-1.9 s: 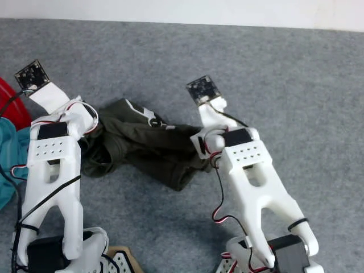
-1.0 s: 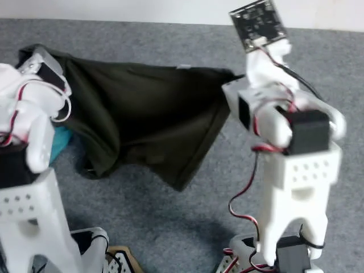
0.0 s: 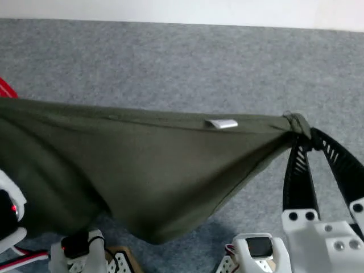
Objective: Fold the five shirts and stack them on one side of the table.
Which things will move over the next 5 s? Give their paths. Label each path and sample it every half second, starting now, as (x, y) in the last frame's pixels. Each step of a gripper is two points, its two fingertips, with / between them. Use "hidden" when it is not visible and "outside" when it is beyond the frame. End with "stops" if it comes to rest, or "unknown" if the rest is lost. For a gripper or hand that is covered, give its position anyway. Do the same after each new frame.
dark olive T-shirt: (122, 165) (109, 165) (96, 165) (91, 162) (87, 158) stops
left gripper: outside outside (32, 57)/(41, 56) (29, 65)/(38, 63) (24, 75)/(34, 72) (27, 101)/(39, 101) (34, 137)/(49, 143) (42, 173)/(59, 185) (42, 175)/(56, 185) (43, 177)/(53, 185) (38, 157)/(44, 162)
right gripper: (301, 135)/(312, 132) (261, 128)/(276, 119) (221, 120)/(240, 107) (189, 152)/(206, 137) (159, 193)/(172, 177) (147, 210)/(157, 193) (145, 210)/(156, 194) (144, 210)/(155, 194) (144, 211)/(154, 197) (145, 212)/(152, 199) (146, 209)/(152, 200)

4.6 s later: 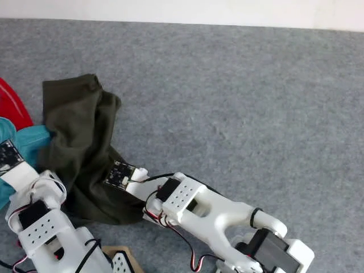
dark olive T-shirt: (86, 157) (87, 155) (87, 154) (86, 152) (83, 152) (82, 149) (98, 145) (115, 143) stops
left gripper: (44, 174)/(51, 180) (36, 153)/(42, 158) (28, 132)/(33, 136) (26, 126)/(34, 130) (36, 154)/(50, 162) (43, 180)/(59, 191) (37, 171)/(55, 182) (40, 163)/(57, 176) (63, 169)/(77, 183) (72, 182)/(82, 191) (81, 194)/(86, 198)
right gripper: (145, 211)/(152, 199) (146, 209)/(152, 200) (147, 206)/(151, 200) (148, 204)/(151, 201) (150, 202)/(152, 198) (165, 181)/(168, 178) (199, 147)/(202, 144) (218, 138)/(221, 135) (216, 144)/(219, 141) (214, 147)/(219, 143) (212, 150)/(219, 144)

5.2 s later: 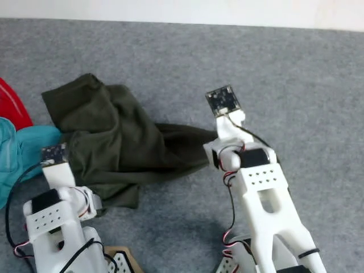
dark olive T-shirt: (115, 143) (116, 137) (116, 135) (115, 135) (114, 135) (114, 135) (114, 135) (116, 134) (118, 131) stops
left gripper: (84, 199)/(88, 201) (61, 167)/(64, 169) (51, 156)/(57, 160) (51, 160)/(61, 168) (50, 165)/(64, 175) (49, 170)/(63, 181) (56, 168)/(65, 175) (59, 149)/(63, 152) (62, 133)/(65, 136) (56, 125)/(59, 128) (47, 123)/(52, 127)
right gripper: (212, 151)/(220, 145) (210, 155)/(222, 144) (208, 156)/(222, 144) (206, 157)/(220, 144) (204, 158)/(218, 144) (204, 159)/(217, 146) (204, 160)/(217, 146) (204, 160)/(217, 146) (203, 160)/(217, 146) stops

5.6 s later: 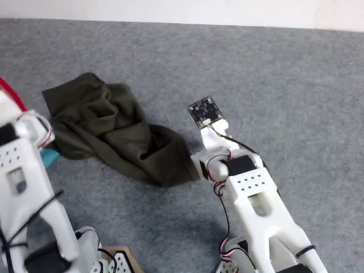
left gripper: (33, 124)/(39, 130) (30, 148)/(41, 158) (36, 151)/(50, 163) (44, 145)/(56, 156) (49, 146)/(57, 153) (47, 143)/(56, 152) (46, 145)/(59, 156) (50, 145)/(57, 152) (52, 142)/(58, 148) (54, 138)/(59, 144) (56, 142)/(64, 149)

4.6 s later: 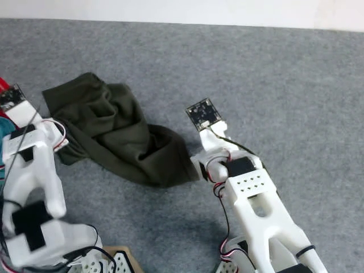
dark olive T-shirt: (115, 132) (116, 133) (117, 134) (117, 134) (117, 134) (116, 134) (113, 135) (110, 135) (107, 133) (105, 129) (103, 126)
left gripper: (54, 138)/(59, 143) (57, 143)/(65, 151) (60, 146)/(70, 157) (62, 148)/(71, 158) (64, 149)/(70, 155) (63, 151)/(67, 155) (58, 154)/(62, 158) (54, 158)/(57, 161) (42, 147)/(45, 151) (27, 133)/(31, 136) (13, 117)/(16, 120)
right gripper: (197, 168)/(209, 154) (197, 168)/(209, 154) (196, 169)/(209, 155) (195, 169)/(207, 155) (195, 169)/(207, 155) (193, 171)/(204, 158) (189, 175)/(197, 165) (185, 178)/(190, 172) (192, 168)/(196, 163) (201, 153)/(205, 149) (210, 136)/(214, 133)

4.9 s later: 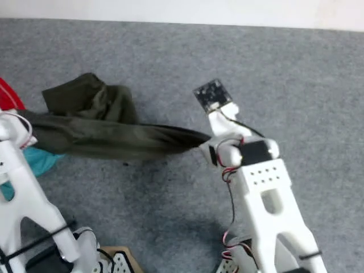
dark olive T-shirt: (102, 126) (108, 125) (118, 146) stops
left gripper: (16, 122)/(19, 125) (0, 98)/(2, 101) (24, 113)/(40, 127) (36, 125)/(52, 141) (50, 134)/(65, 149) (57, 139)/(72, 154) (58, 138)/(72, 152) (63, 144)/(73, 155) (65, 143)/(74, 151) (67, 140)/(73, 146) (67, 133)/(71, 136)
right gripper: (208, 142)/(212, 138) (219, 115)/(223, 111) (213, 138)/(217, 135) (209, 142)/(213, 139) (208, 141)/(211, 138) (206, 142)/(210, 138) (206, 142)/(209, 138) (206, 142)/(209, 138) (204, 143)/(208, 140) (203, 145)/(206, 142) (201, 147)/(205, 143)

